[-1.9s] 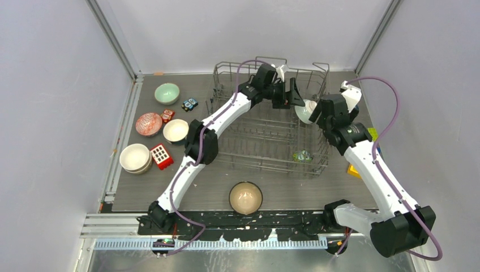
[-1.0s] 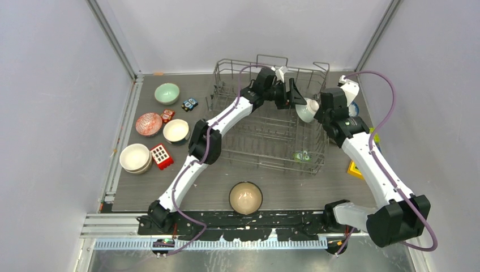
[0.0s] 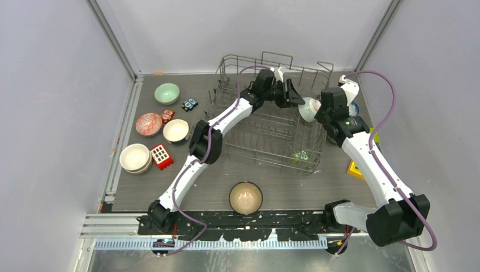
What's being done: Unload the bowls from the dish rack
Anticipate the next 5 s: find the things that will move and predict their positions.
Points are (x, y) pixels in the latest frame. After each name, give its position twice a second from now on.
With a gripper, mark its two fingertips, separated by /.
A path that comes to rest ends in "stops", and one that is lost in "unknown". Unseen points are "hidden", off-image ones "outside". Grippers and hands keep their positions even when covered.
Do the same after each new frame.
robot's left gripper: (300, 107)/(306, 104) (297, 109)/(310, 107) (299, 104)/(314, 101) (294, 120)/(308, 113) (296, 115)/(310, 108) (299, 119)/(310, 113) (296, 116)/(308, 110) (295, 114)/(307, 109) (299, 110)/(311, 106) (292, 115)/(306, 109) (295, 112)/(308, 106)

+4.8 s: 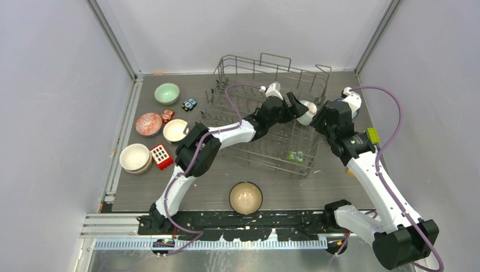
pale green bowl: (306, 113) (306, 112) (306, 112) (307, 111) (308, 110) (308, 109) (307, 106) (306, 101) (289, 80) (281, 70) hidden
robot's left gripper: (294, 113)/(307, 108) (293, 113)/(307, 107) (294, 114)/(306, 109) (296, 112)/(306, 108) (300, 111)/(308, 107) (307, 110)/(311, 108) (312, 108)/(313, 108) (309, 98)/(310, 98) (302, 71)/(303, 71) (259, 119)/(260, 119) (211, 175)/(212, 176)
robot's right gripper: (314, 118)/(323, 122) (314, 118)/(322, 122) (313, 118)/(322, 122) (313, 117)/(322, 122) (313, 117)/(322, 122) (314, 117)/(322, 122) (313, 119)/(323, 123) (314, 115)/(332, 124) (321, 112)/(339, 121) (315, 119)/(334, 124) (307, 129)/(325, 132)

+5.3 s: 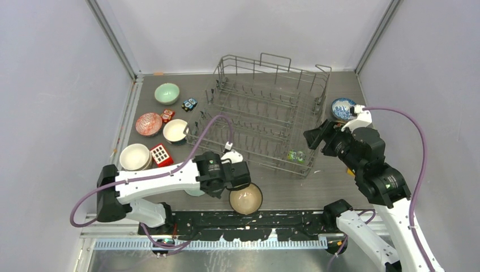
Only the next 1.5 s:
pale green bowl: (197, 186) (207, 193) stops
robot's left gripper: (209, 189)/(210, 189) (220, 197)/(220, 198) (216, 196)/(223, 201) (211, 169)/(234, 179)

